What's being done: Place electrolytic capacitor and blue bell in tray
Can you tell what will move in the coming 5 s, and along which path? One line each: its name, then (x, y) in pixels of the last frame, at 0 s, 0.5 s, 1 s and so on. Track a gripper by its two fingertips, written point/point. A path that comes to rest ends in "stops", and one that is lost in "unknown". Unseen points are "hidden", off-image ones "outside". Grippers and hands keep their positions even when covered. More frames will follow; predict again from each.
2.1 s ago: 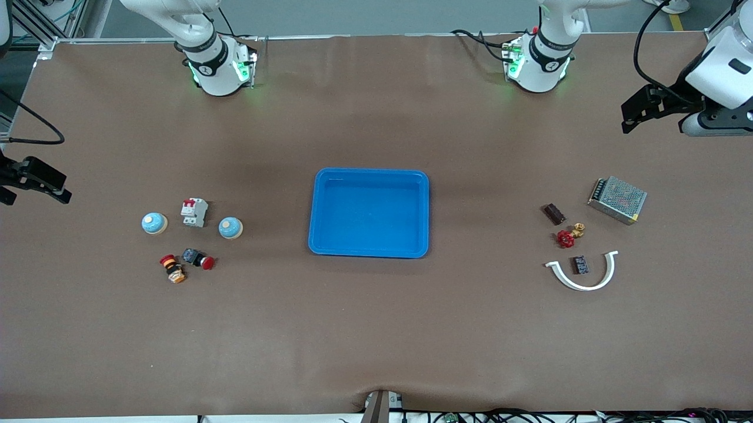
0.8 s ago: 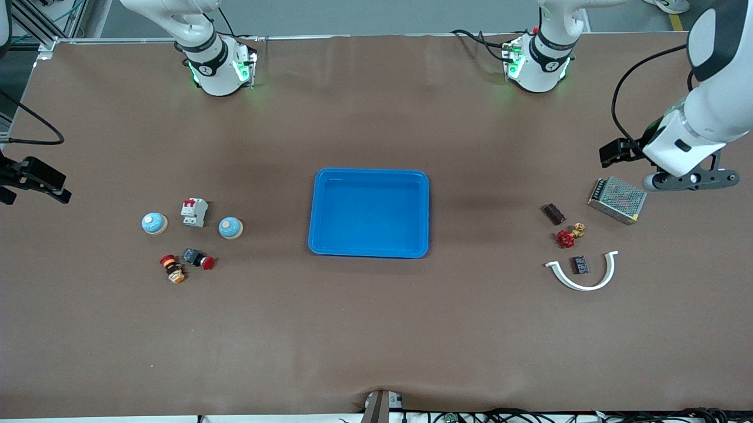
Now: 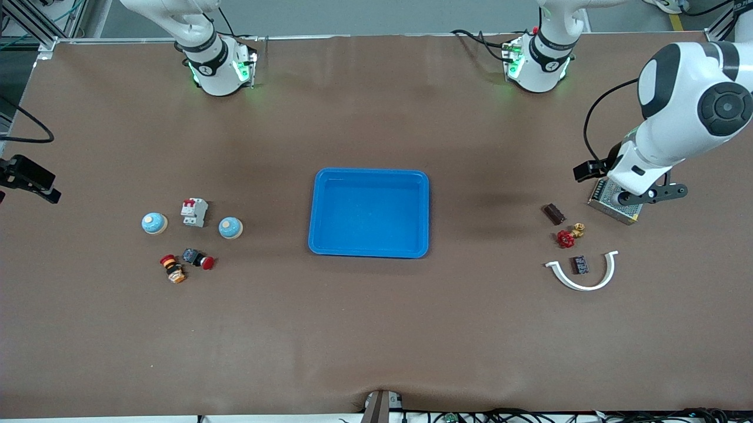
robot's left gripper: (580, 179)/(617, 173) (575, 180)/(609, 169) (560, 184)/(591, 172) (546, 202)/(571, 188) (539, 214)/(558, 202) (548, 216)/(560, 208) (550, 215)/(557, 211) (542, 214)/(550, 209) (507, 213)/(514, 206) (463, 211)/(468, 203) (420, 209)/(423, 200)
robot's right gripper: (5, 200)/(57, 199) (36, 211)/(84, 210) (112, 250)/(152, 246) (143, 248)/(180, 243) (175, 231)/(208, 226) (187, 226)/(220, 216) (218, 220)/(250, 206) (226, 217)/(257, 202) (225, 230)/(251, 210) (218, 233)/(241, 211) (208, 236)/(231, 214)

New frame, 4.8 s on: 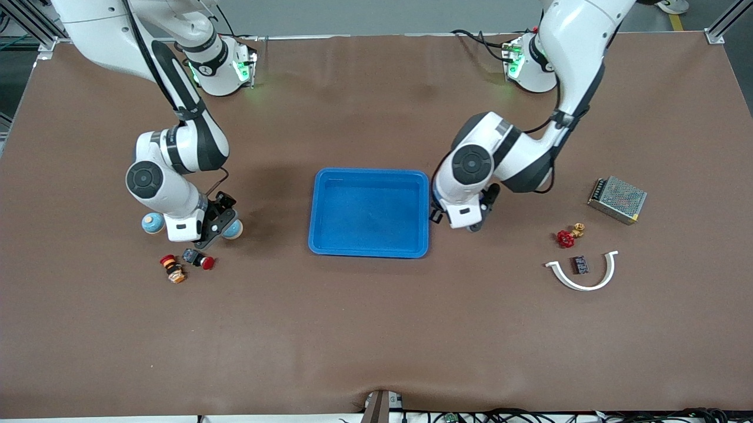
robot's left gripper: (438, 210)/(443, 201) (409, 206)/(412, 197) (402, 199)/(404, 191) (398, 202)/(404, 185) (405, 221)/(413, 191) (461, 238)/(473, 207) (520, 253)/(538, 225) (553, 264)/(575, 240) (567, 269)/(593, 249) (571, 268)/(600, 254) (574, 263)/(596, 254)
robot's right gripper: (209, 235)/(231, 213) (210, 239)/(233, 216) (215, 240)/(237, 218) (217, 241)/(239, 219) (221, 239)/(238, 221) (223, 237)/(237, 222) (235, 220)/(252, 206) (299, 187)/(319, 178) (322, 188)/(342, 179) (324, 196)/(343, 187) (330, 198)/(348, 190)

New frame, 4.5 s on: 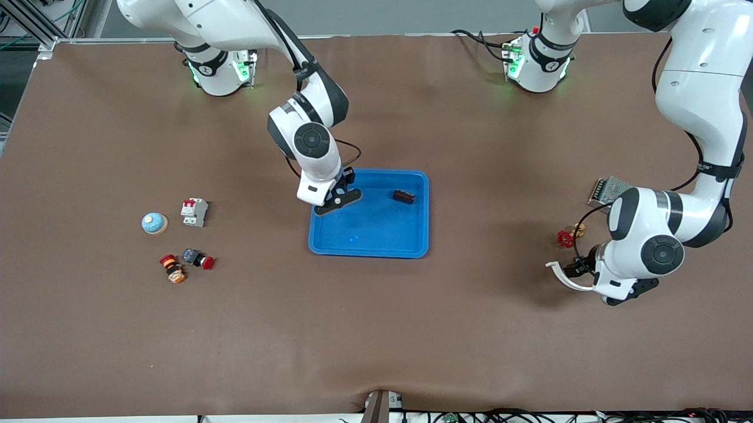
short black electrolytic capacitor: (580, 266) (580, 266) (580, 266) (580, 266) hidden hidden hidden hidden hidden (405, 227) (405, 227)
robot's left gripper: (572, 268)/(601, 254) (574, 263)/(596, 254) (573, 265)/(584, 260) (566, 264)/(577, 260) (551, 261)/(561, 256) (504, 252)/(514, 245) (446, 234)/(454, 226) (404, 229)/(410, 220) (398, 229)/(404, 221) (395, 242)/(412, 218) (412, 243)/(437, 222)
robot's right gripper: (324, 196)/(343, 188) (330, 198)/(348, 190) (332, 197)/(350, 189) (327, 197)/(353, 185) (301, 190)/(329, 174) (255, 192)/(281, 173) (219, 215)/(241, 192) (213, 219)/(234, 196) (193, 214)/(215, 190) (134, 214)/(157, 188) (110, 211)/(132, 186)

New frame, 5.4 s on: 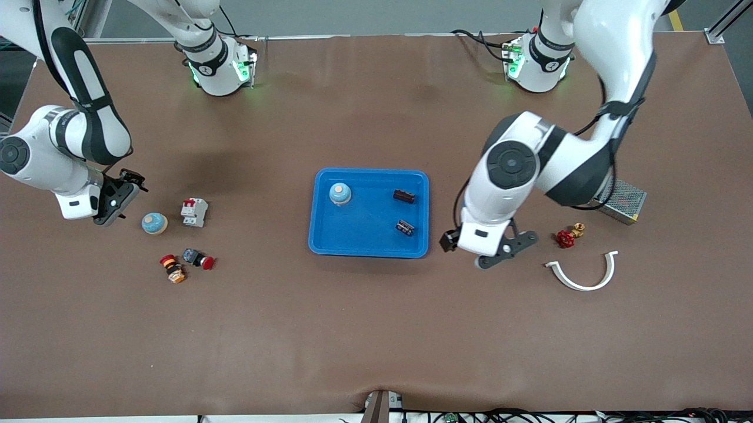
blue bell: (154, 223) (154, 223) (154, 223) (154, 223) (154, 223) (154, 223) (154, 224) (173, 222) (201, 219) (232, 216) (288, 218)
robot's left gripper: (453, 247)/(485, 230) (525, 242)/(566, 231) (565, 217)/(612, 210) (604, 195)/(653, 190) (624, 165)/(674, 159) (626, 158)/(676, 152) (639, 159)/(689, 152) (640, 161)/(691, 154) (634, 160)/(684, 154) (633, 156)/(684, 156) (633, 148)/(683, 147)
robot's right gripper: (123, 215)/(144, 191) (126, 227)/(146, 202) (140, 236)/(160, 212) (145, 238)/(165, 214) (147, 236)/(166, 212) (145, 235)/(163, 211) (147, 234)/(160, 217) (150, 229)/(162, 211) (154, 225)/(168, 207) (223, 219)/(241, 207) (291, 212)/(315, 208)

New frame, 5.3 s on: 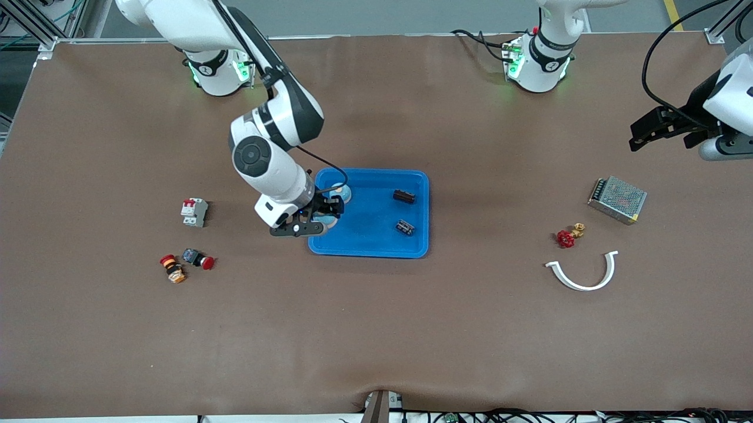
blue bell: (325, 220) (337, 221) stops
robot's left gripper: (633, 147)/(683, 144) (633, 148)/(683, 144) (633, 148)/(682, 144) (633, 148)/(682, 144) (632, 147)/(682, 144) (628, 147)/(677, 144) (612, 145)/(662, 144) (602, 144)/(651, 144) (595, 143)/(645, 144) stops
robot's right gripper: (315, 216)/(338, 214) (333, 219)/(354, 218) (333, 219)/(354, 218) (332, 224)/(353, 223) (328, 224)/(356, 223) (326, 209)/(356, 207) (309, 173)/(343, 168) (263, 128)/(302, 123) (202, 111)/(245, 107) (111, 117)/(156, 111) (8, 122)/(60, 119)

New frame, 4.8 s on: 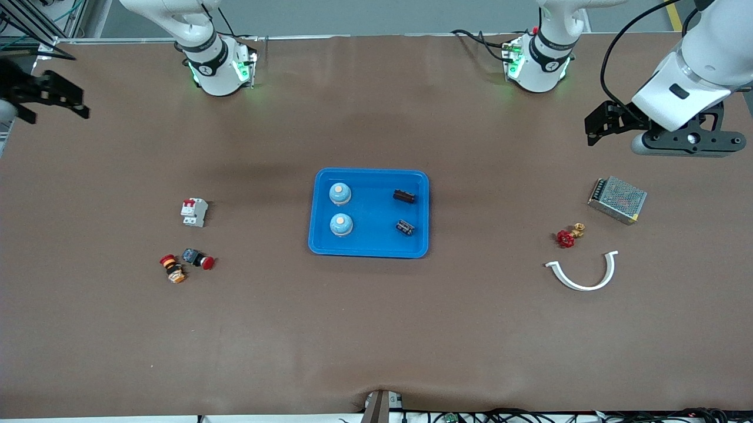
robot's left gripper: (591, 142)/(641, 144) (592, 143)/(643, 145) (599, 145)/(650, 146) (603, 143)/(654, 143) (603, 141)/(653, 141) (603, 139)/(653, 139) (603, 136)/(653, 136) (603, 135)/(654, 135) (605, 133)/(656, 133) (613, 125)/(664, 124) (616, 124)/(668, 123)
robot's right gripper: (40, 120)/(89, 115) outside/(32, 140) outside/(40, 181) outside/(44, 191) (1, 199)/(54, 200) (1, 201)/(54, 202) (1, 201)/(54, 202) (3, 202)/(56, 203) outside/(54, 204) stops

